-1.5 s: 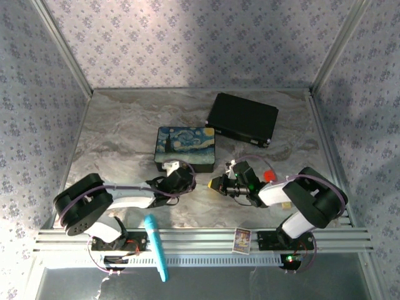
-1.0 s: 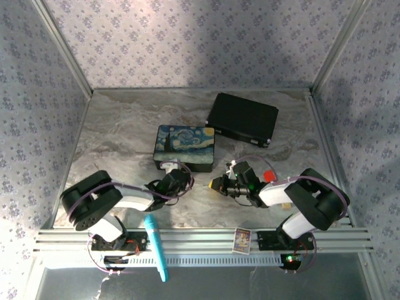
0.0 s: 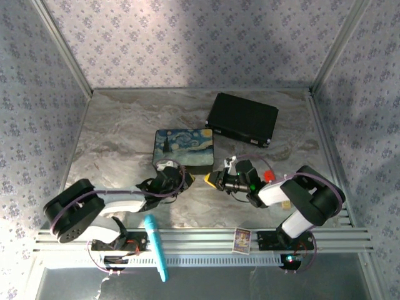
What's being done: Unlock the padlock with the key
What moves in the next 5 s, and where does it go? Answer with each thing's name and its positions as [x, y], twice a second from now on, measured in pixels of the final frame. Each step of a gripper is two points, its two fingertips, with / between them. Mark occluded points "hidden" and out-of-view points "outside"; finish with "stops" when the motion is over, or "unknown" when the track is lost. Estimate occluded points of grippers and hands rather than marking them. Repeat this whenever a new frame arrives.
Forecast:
Starry Night painted box: [184, 151] [184, 151] [184, 150] [184, 150] [184, 151] [185, 151] [186, 151] [187, 150] [188, 150] [190, 151] [194, 150]
robot's left gripper: [191, 179]/[191, 178] [192, 177]/[192, 177] [192, 175]/[193, 175] [191, 175]/[192, 174] [189, 174]/[189, 174] [188, 173]/[189, 173] [190, 171]/[191, 170] [190, 172]/[190, 171] [192, 172]/[192, 171] [192, 173]/[192, 172] [199, 173]/[199, 172]

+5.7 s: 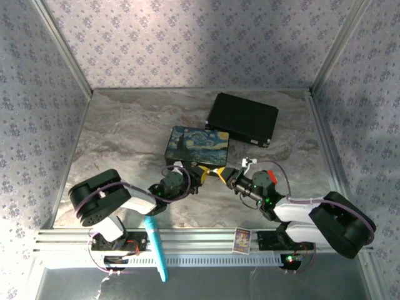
robot's left gripper: [206, 171]/[206, 170] [208, 170]/[208, 169] [210, 170]/[210, 169] [212, 171]/[212, 170] [213, 169]/[213, 168] [214, 169]/[214, 168] [212, 170]/[212, 169] [210, 171]/[210, 171] [211, 171]/[211, 170] [208, 171]/[209, 170] [207, 171]/[207, 170]

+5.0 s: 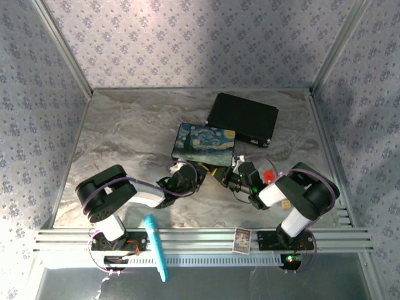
Starry Night painted box: [203, 148] [206, 150] [209, 153] [209, 153] [208, 153] [207, 154] [207, 154] [205, 153] [200, 153] [196, 154] [188, 155]
brass padlock: [206, 171] [208, 173] [210, 176] [208, 177] [206, 176] [204, 175] [204, 176] [203, 176] [201, 178] [199, 181] [187, 186]
small silver key: [211, 173] [215, 176] [216, 178] [214, 179] hidden hidden [211, 179] [209, 179] [207, 181] [205, 185] [192, 190]
robot's left gripper: [207, 171]/[207, 170] [210, 173]/[211, 172] [210, 175]/[210, 175] [209, 177]/[209, 176] [206, 177]/[207, 176] [205, 177]/[206, 177] [205, 178]/[206, 177] [205, 177]/[205, 176] [198, 178]/[198, 177] [199, 182]/[200, 182] [187, 186]/[188, 186]
robot's right gripper: [212, 173]/[212, 173] [214, 179]/[219, 180] [224, 182]/[228, 182] [217, 188]/[224, 182] [213, 186]/[219, 179] [211, 183]/[214, 177] [212, 179]/[212, 179] [209, 181]/[212, 177] [214, 183]/[220, 179] [219, 158]/[231, 157] [210, 154]/[221, 155]

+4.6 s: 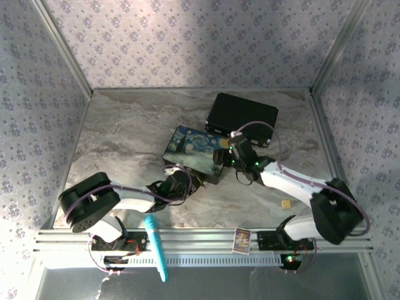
Starry Night painted box: [196, 154] [186, 155] [183, 153] [184, 152] stops
brass padlock: [199, 182] [184, 187] hidden hidden hidden hidden hidden hidden hidden [171, 174] hidden
small silver key: [204, 186] [189, 191] hidden hidden hidden hidden hidden hidden hidden hidden hidden
robot's left gripper: [198, 183]/[199, 182] [183, 186]/[184, 186] [179, 184]/[181, 184] [181, 181]/[185, 180] [180, 181]/[182, 181] [179, 181]/[183, 181] [179, 181]/[184, 181] [167, 185]/[170, 184] [170, 186]/[175, 187] [172, 186]/[185, 189] [157, 169]/[180, 166]
robot's right gripper: [217, 154]/[229, 155] [208, 154]/[219, 155] [203, 153]/[215, 155] [205, 151]/[216, 153] [206, 150]/[217, 152] [204, 150]/[214, 152] [204, 151]/[214, 152] [202, 150]/[212, 152] [202, 150]/[212, 152] [202, 149]/[213, 151] [205, 152]/[225, 151]

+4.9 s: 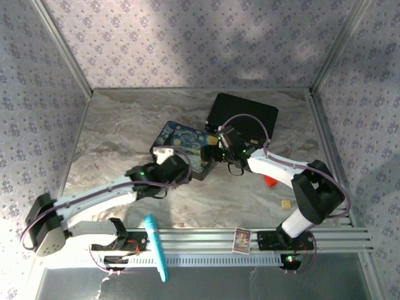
Starry Night painted box: [184, 151] [184, 149] [183, 147] [182, 147] [183, 148] [191, 151] [197, 151] [198, 148] [199, 145] [198, 142] [195, 142]
brass padlock: hidden hidden [173, 178] [173, 177] [175, 178] [191, 184] [200, 185] [202, 181] [204, 176] [207, 173] [209, 171]
robot's left gripper: [163, 171]/[186, 170] [145, 180]/[164, 171] [143, 186]/[160, 175] [143, 186]/[160, 176] [143, 186]/[161, 176] [159, 158]/[182, 164] [182, 161]/[191, 174] [185, 162]/[189, 168] [189, 160]/[192, 166] [192, 160]/[194, 164] [193, 161]/[195, 165]
robot's right gripper: [205, 153]/[224, 152] [182, 175]/[196, 169] [172, 183]/[184, 178] [172, 179]/[182, 176] [177, 180]/[179, 179] [193, 185]/[194, 185] [200, 185]/[202, 185] [198, 180]/[200, 181] [204, 175]/[206, 175] [206, 171]/[207, 172] [207, 160]/[208, 161]

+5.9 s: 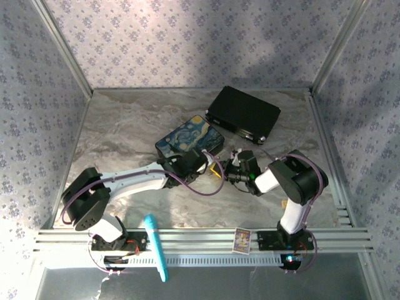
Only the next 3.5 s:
Starry Night painted box: [189, 142] [186, 143] [182, 143] [178, 142] [176, 141] stops
brass padlock: [213, 167] [220, 169] [224, 172] stops
small silver key: [211, 174] [217, 177] [221, 181] stops
robot's left gripper: [188, 164]/[191, 169] [176, 163]/[187, 179] [162, 159]/[179, 172] [141, 157]/[161, 165] [137, 154]/[161, 156] [101, 147]/[124, 139] [100, 150]/[122, 144] [110, 148]/[131, 144]
robot's right gripper: [213, 168]/[213, 169] [219, 173]/[221, 175] [225, 177]/[233, 180] [229, 177]/[239, 178] [236, 148]/[253, 148] [278, 144]/[301, 149] [274, 145]/[295, 149] [270, 143]/[292, 145]

